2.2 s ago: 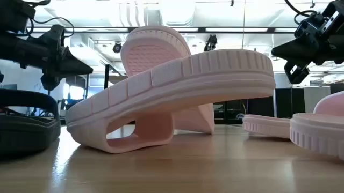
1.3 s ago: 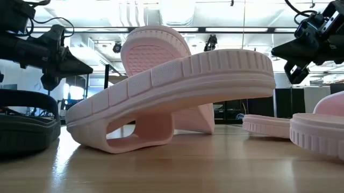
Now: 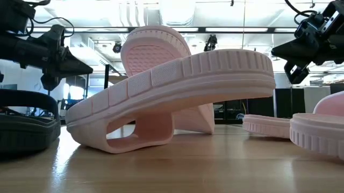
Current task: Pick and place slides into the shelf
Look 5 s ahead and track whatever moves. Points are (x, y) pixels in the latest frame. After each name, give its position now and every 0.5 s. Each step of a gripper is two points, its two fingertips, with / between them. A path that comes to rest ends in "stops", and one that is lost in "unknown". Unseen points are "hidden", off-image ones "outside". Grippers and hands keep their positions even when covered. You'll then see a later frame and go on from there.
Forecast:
robot's left gripper: (90, 74)/(90, 74) (90, 74)/(90, 74) (90, 74)/(90, 74) (90, 74)/(90, 74) (94, 59)/(94, 59) (95, 50)/(95, 50) (94, 61)/(94, 61) (93, 73)/(93, 73) (93, 80)/(93, 80) (92, 84)/(92, 84) (93, 84)/(93, 84)
robot's right gripper: (273, 53)/(272, 53) (271, 43)/(271, 44) (263, 44)/(263, 44) (267, 15)/(267, 16) outside (259, 35)/(260, 35) (294, 45)/(294, 45) outside (338, 60)/outside (342, 90)/outside outside

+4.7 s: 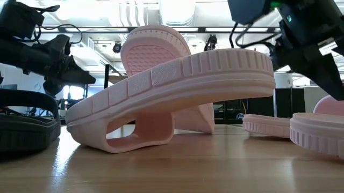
pink slide sandal: (313, 119) (320, 118) (258, 64) (200, 22) (176, 31) hidden hidden hidden hidden hidden hidden
robot's left gripper: (93, 84)/(93, 84) (93, 83)/(93, 83) (94, 80)/(94, 80) (97, 73)/(97, 73) (98, 67)/(98, 67) (100, 61)/(100, 61) (100, 60)/(100, 60) (100, 61)/(100, 61) (101, 52)/(101, 52) (102, 53)/(102, 53) (102, 59)/(102, 59)
robot's right gripper: outside outside (287, 77)/(287, 77) (198, 10)/(198, 10) (177, 41)/(177, 41) (180, 66)/(180, 66) (174, 67)/(174, 67) (173, 67)/(177, 66) (188, 41)/(195, 44) (242, 1)/(254, 13) outside

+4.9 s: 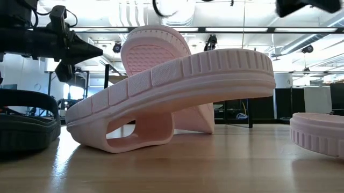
pink slide sandal: (333, 135) (333, 135) (333, 135) (333, 135) (333, 135) (333, 135) (334, 132) (312, 106) (251, 40) (199, 4) (216, 28)
pink slide sandal: (168, 96) (168, 96) (168, 96) (168, 96) (168, 96) (168, 96) (168, 96) (160, 96) (146, 112) (144, 125) (144, 125)
pink slide sandal: (168, 80) (168, 80) (168, 80) (168, 80) (168, 80) (168, 80) (168, 80) (163, 81) (159, 83) stops
robot's left gripper: (102, 57)/(102, 57) (103, 64)/(103, 64) (103, 68)/(103, 68) (103, 67)/(103, 67) (103, 71)/(103, 71) (103, 73)/(103, 73) (103, 73)/(103, 73) (103, 72)/(103, 72) stops
robot's right gripper: outside/(343, 7) outside outside outside outside outside outside outside outside outside (208, 17)/(208, 17)

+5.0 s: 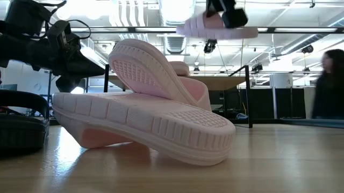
pink slide sandal: (216, 28) (215, 56) (214, 67) (212, 68) (211, 68) (212, 69) (212, 69) (212, 69) (211, 69) (206, 68) (202, 66)
robot's left gripper: (103, 70)/(103, 70) (103, 69)/(103, 69) (103, 67)/(103, 67) (102, 67)/(102, 67) (102, 66)/(102, 66) (101, 66)/(101, 66) (101, 66)/(101, 66) (107, 45)/(107, 45) (109, 41)/(109, 41) (110, 45)/(110, 45) (113, 42)/(113, 42)
robot's right gripper: (208, 17)/(208, 17) (212, 50)/(212, 50) (207, 61)/(207, 61) (206, 60)/(206, 60) (203, 62)/(204, 63) (199, 55)/(201, 61) (200, 39)/(205, 40) (214, 62)/(214, 62) (218, 76)/(218, 76) (208, 73)/(208, 73) (217, 62)/(217, 62)

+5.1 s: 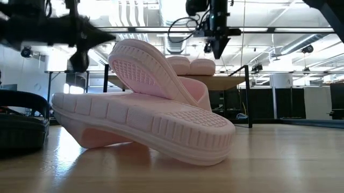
pink slide sandal: (176, 66) (176, 66) (176, 66) (174, 66) (170, 67) (166, 67) stops
pink slide sandal: (202, 66) (202, 66) (202, 66) (200, 67) (196, 67) (192, 67) stops
robot's left gripper: (116, 32)/(116, 32) (131, 24)/(131, 24) (147, 53)/(147, 53) (144, 69)/(144, 69) (149, 75)/(149, 75) (144, 71)/(144, 71) (144, 77)/(144, 77) (143, 78)/(143, 78) (136, 57)/(136, 57) (144, 71)/(144, 71) (144, 71)/(144, 71)
robot's right gripper: (218, 58)/(218, 58) (220, 55)/(221, 55) (226, 64)/(226, 63) (223, 74)/(223, 74) (214, 73)/(214, 73) (207, 72)/(207, 73) (209, 72)/(209, 72) (209, 72)/(209, 72) (217, 51)/(217, 51) (201, 51)/(201, 51) (193, 67)/(193, 67)

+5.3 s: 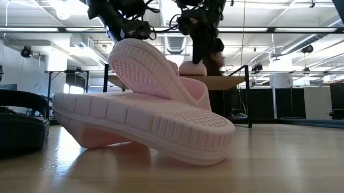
robot's left gripper: (145, 69)/(145, 69) (158, 54)/(158, 54) (163, 70)/(163, 70) (152, 14)/(152, 14) (120, 4)/(120, 4) (114, 1)/(114, 1) (128, 35)/(128, 35) (126, 7)/(126, 7) (110, 15)/(110, 15) (100, 22)/(100, 22) (98, 18)/(98, 18)
robot's right gripper: (196, 63)/(196, 63) (205, 56)/(206, 56) (207, 46)/(207, 47) (228, 41)/(228, 42) (225, 35)/(225, 35) (216, 29)/(216, 29) (216, 32)/(216, 33) (224, 31)/(225, 31) (224, 31)/(225, 32) (225, 32)/(225, 32) (227, 33)/(227, 33)

